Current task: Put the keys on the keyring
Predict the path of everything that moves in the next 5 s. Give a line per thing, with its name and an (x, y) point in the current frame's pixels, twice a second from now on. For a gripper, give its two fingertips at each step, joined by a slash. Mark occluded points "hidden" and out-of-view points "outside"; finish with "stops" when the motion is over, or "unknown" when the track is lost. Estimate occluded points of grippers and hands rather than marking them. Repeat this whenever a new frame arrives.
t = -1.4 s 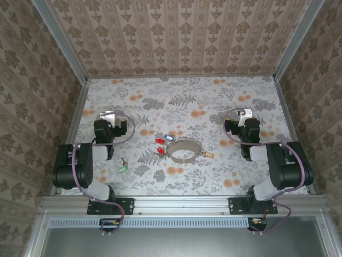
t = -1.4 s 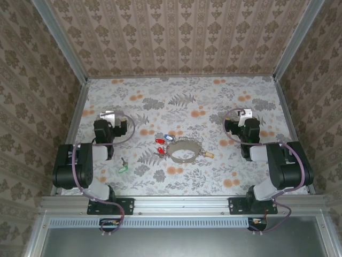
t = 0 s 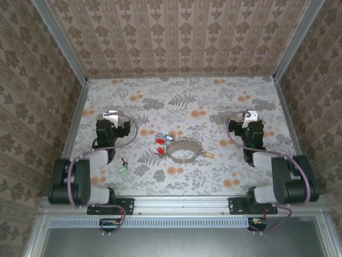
large metal keyring with tagged keys: (183, 150) (183, 150) (183, 150) (183, 150) (183, 150) (183, 150) (183, 150) (183, 151) (182, 153) (182, 155) (181, 157)
robot's left gripper: (106, 120)/(125, 121) (89, 113)/(109, 106) (116, 121)/(133, 117) (120, 119)/(136, 115) (124, 118)/(137, 115) (125, 116)/(137, 114) (129, 116)/(141, 118) (129, 116)/(141, 118) (129, 117)/(141, 119) (152, 126)/(159, 136) (170, 142)/(170, 147)
robot's right gripper: (232, 118)/(250, 118) (226, 113)/(241, 115) (187, 138)/(192, 135) (180, 139)/(183, 137) (180, 139)/(182, 138) (181, 137)/(181, 137) (181, 138)/(184, 136) (181, 138)/(183, 137) (179, 139)/(180, 139) (181, 142)/(181, 142) (177, 145)/(177, 145)

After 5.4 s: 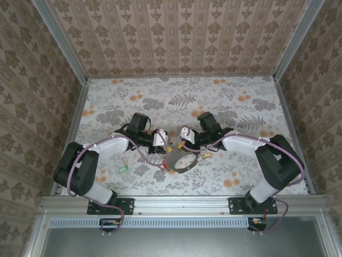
large metal keyring with tagged keys: (181, 158) (182, 159) (182, 159) (180, 156) (179, 155) (180, 154) (181, 154) (183, 154) (183, 152) stops
robot's left gripper: (172, 144)/(172, 150) (174, 146)/(173, 152) (174, 149)/(174, 149) (174, 145)/(174, 146) stops
robot's right gripper: (178, 147)/(178, 147) (178, 148)/(178, 147) (179, 148)/(179, 148) (180, 148)/(181, 144) (181, 149)/(181, 143) (179, 146)/(179, 143) (180, 145)/(180, 144) (182, 145)/(182, 145) (183, 148)/(184, 144) (181, 142)/(181, 137) (183, 146)/(182, 141)

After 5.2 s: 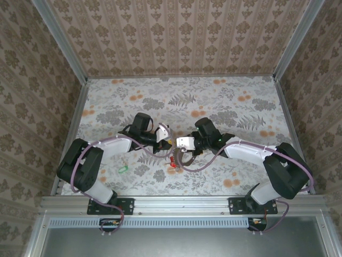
large metal keyring with tagged keys: (183, 152) (183, 152) (182, 152) (181, 153) (179, 152) (177, 151) (177, 149) (178, 144) (175, 143) stops
robot's left gripper: (175, 144)/(175, 145) (175, 145)/(175, 145) (174, 144)/(174, 145) (172, 145)/(172, 145) (173, 144)/(174, 147) (171, 137)/(171, 144) (175, 141)/(174, 147) (173, 143)/(172, 150) (169, 135)/(169, 141) (171, 137)/(171, 142) (172, 140)/(172, 140)
robot's right gripper: (182, 147)/(182, 142) (180, 144)/(180, 143) (180, 144)/(180, 144) (181, 145)/(181, 145) (179, 143)/(180, 142) (179, 143)/(179, 143) (179, 139)/(179, 139) (180, 135)/(180, 135) (177, 137)/(177, 137) (176, 139)/(176, 139) (175, 140)/(175, 140)

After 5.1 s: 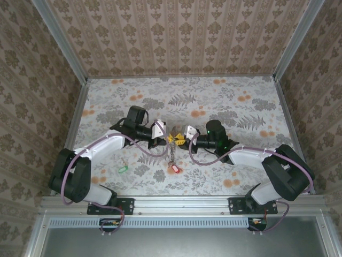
robot's left gripper: (173, 140)/(173, 141) (174, 140)/(174, 140) (174, 139)/(174, 140) (173, 139)/(172, 141) (171, 138)/(171, 141) (167, 133)/(167, 137) (170, 135)/(170, 139) (172, 139)/(172, 139) stops

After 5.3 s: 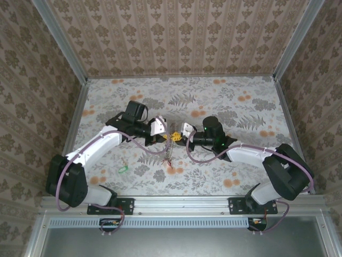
robot's left gripper: (170, 138)/(170, 138) (167, 131)/(167, 134) (168, 132)/(168, 135) (168, 133)/(168, 135) (168, 135)/(168, 137) (167, 135)/(167, 136) (167, 136)/(167, 136) (167, 136)/(167, 136) (169, 137)/(169, 137) stops

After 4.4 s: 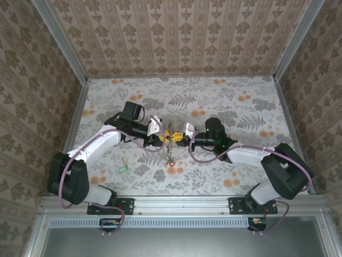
large metal keyring with tagged keys: (169, 143) (170, 144) (171, 144) (170, 142) (160, 131) (138, 119) (124, 116) (123, 115) (122, 117) (121, 118) (119, 120)
robot's left gripper: (169, 137)/(169, 142) (169, 139)/(169, 139) (171, 138)/(170, 140) (171, 137)/(171, 137) (156, 124)/(156, 124) (132, 109)/(132, 109) (115, 110)/(116, 110) stops
robot's right gripper: (172, 138)/(172, 138) (172, 139)/(172, 138) (171, 139)/(171, 139) (174, 137)/(175, 133) (174, 141)/(177, 130) (158, 154)/(156, 143) (135, 168)/(132, 159) (130, 168)/(125, 162) (129, 168)/(125, 164) (130, 167)/(127, 164) (128, 165)/(127, 163)

